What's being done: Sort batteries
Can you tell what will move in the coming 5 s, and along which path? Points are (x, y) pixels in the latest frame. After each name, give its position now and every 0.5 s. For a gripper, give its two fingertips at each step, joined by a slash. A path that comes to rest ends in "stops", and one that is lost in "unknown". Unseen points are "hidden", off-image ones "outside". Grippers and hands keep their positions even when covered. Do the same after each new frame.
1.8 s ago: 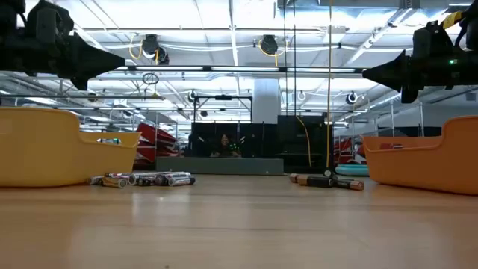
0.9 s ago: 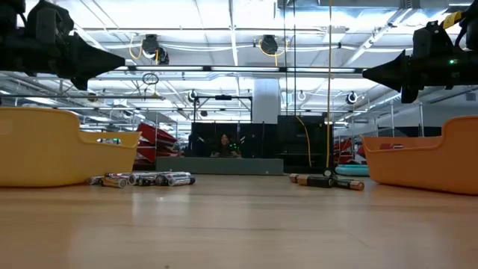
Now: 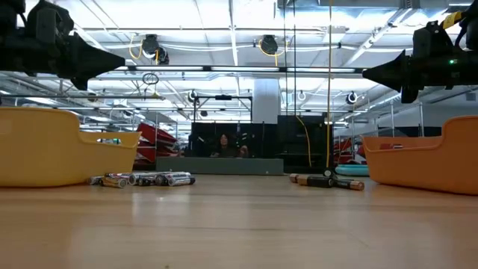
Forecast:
robot's left gripper: (125, 62)/(125, 61) (125, 60)/(125, 59) (124, 50)/(124, 49) (147, 46)/(147, 46) (183, 55)/(183, 54) (176, 79)/(174, 78) (159, 106)/(149, 105) (133, 141)/(115, 143) (128, 176)/(106, 180) (119, 187)/(104, 190) (116, 187)/(105, 188)
robot's right gripper: (362, 74)/(362, 74) (363, 65)/(363, 65) (360, 71)/(360, 71) (350, 78)/(350, 78) (326, 77)/(326, 79) (279, 75)/(281, 78) (280, 84)/(281, 86) (281, 85)/(282, 87) (281, 83)/(282, 86) (282, 81)/(283, 83) (283, 84)/(284, 86)

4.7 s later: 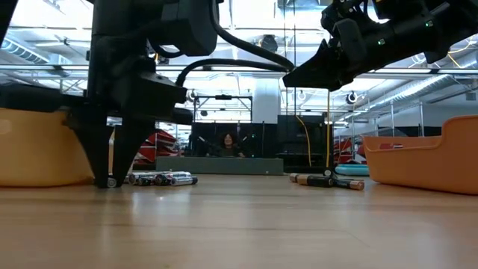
orange battery: (110, 182) (115, 182) (120, 182) (121, 182) (121, 182) (121, 182) (118, 182) (114, 182) (124, 177) (123, 131) (97, 129)
robot's left gripper: (120, 187)/(107, 189) (116, 189)/(109, 190) (128, 169)/(128, 169) (109, 155)/(99, 156) (132, 161)/(111, 163) (130, 169)/(111, 170) (125, 177)/(104, 180) (114, 193)/(105, 194) (123, 180)/(120, 181) (122, 137)/(119, 137) (96, 129)/(94, 129)

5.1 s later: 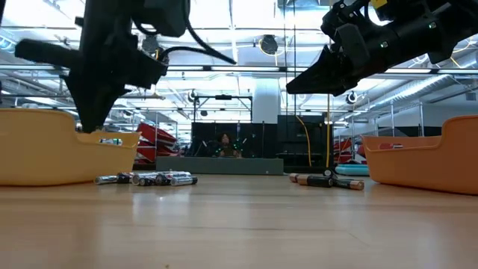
slim silver and black battery: (184, 181) (184, 181) (184, 181) (184, 181) (184, 181) (184, 181) (185, 181) (186, 181) (188, 181) (195, 181) (202, 181)
robot's left gripper: (94, 132)/(92, 132) (74, 163)/(65, 164) (118, 124)/(108, 126) (158, 124)/(149, 125) (187, 146)/(174, 149) (199, 167)/(180, 175) (201, 172)/(180, 181) (196, 176)/(174, 184) (187, 191)/(170, 197) (186, 190)/(183, 192) (198, 187)/(193, 189)
robot's right gripper: (285, 88)/(286, 90) (285, 88)/(286, 90) (285, 88)/(286, 90) (286, 88)/(287, 91) (286, 88)/(286, 90) (287, 89)/(288, 90) (293, 88)/(294, 90) (296, 84)/(297, 86) stops

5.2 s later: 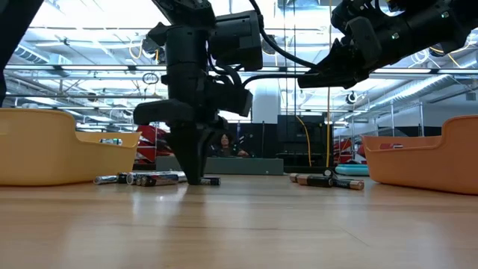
robot's left gripper: (199, 187)/(198, 188) (199, 158)/(198, 158) (104, 120)/(103, 120) (74, 149)/(73, 149) (81, 148)/(77, 148) (147, 115)/(142, 116) (147, 156)/(137, 158) (138, 174)/(126, 177) (127, 182)/(125, 182) (131, 148)/(131, 148) (135, 160)/(118, 161)

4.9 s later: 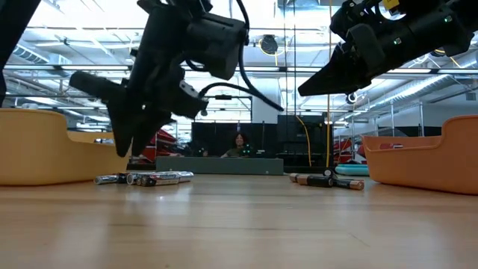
silver and black battery: (160, 180) (160, 180) (161, 180) (163, 181) (164, 181) (165, 182) (166, 184) (168, 186) (167, 186) (167, 185) (161, 176)
silver and black battery: (179, 177) (179, 177) (195, 178) (214, 179) (233, 179) (279, 181) (315, 183) stops
silver and black battery: (163, 177) (163, 177) (178, 177) (197, 178) (217, 178) (262, 179) (298, 181) stops
silver battery: (152, 177) (152, 177) (164, 177) (179, 177) (194, 177) (229, 178) (261, 179) (287, 180) stops
slim silver battery: hidden hidden hidden hidden hidden hidden (237, 180) (265, 181) (269, 181) (273, 181) (273, 181)
robot's left gripper: (135, 156)/(121, 157) (129, 170)/(114, 172) (128, 186)/(120, 187) (136, 178)/(134, 178) (141, 136)/(139, 136) (64, 139)/(61, 139) (84, 132)/(66, 134) (172, 113)/(163, 114) (179, 106)/(166, 97) (167, 172)/(157, 190) (157, 202)/(154, 206)
robot's right gripper: (298, 91)/(298, 93) (297, 91)/(298, 92) (298, 91)/(298, 93) (298, 92)/(299, 94) (298, 92)/(299, 94) (302, 99)/(301, 101) (300, 101)/(299, 104) (303, 105)/(302, 107) (304, 113)/(303, 114) (308, 95)/(305, 98) (312, 91)/(310, 94)

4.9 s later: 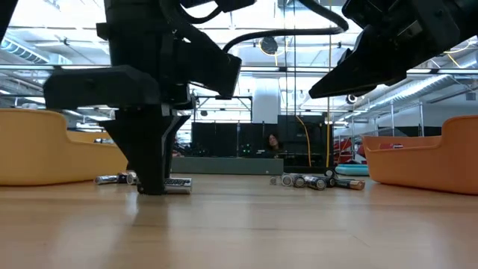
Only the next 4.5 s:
silver and black battery: (164, 186) (147, 137) (95, 84) hidden hidden hidden hidden hidden hidden hidden
robot's left gripper: (158, 205)/(155, 208) (143, 136)/(141, 137) (93, 89)/(92, 89) (64, 145)/(63, 146) (66, 147)/(62, 153) (145, 104)/(145, 106) (229, 135)/(227, 141) (260, 140)/(260, 142) (278, 154)/(278, 161) (275, 169)/(273, 179)
robot's right gripper: (312, 91)/(310, 94) (313, 90)/(310, 93) (315, 75)/(312, 79) (315, 58)/(312, 63) (317, 65)/(314, 69) (313, 74)/(311, 78) (319, 74)/(316, 78) (316, 79)/(313, 82) (313, 66)/(310, 69) (312, 66)/(309, 69)

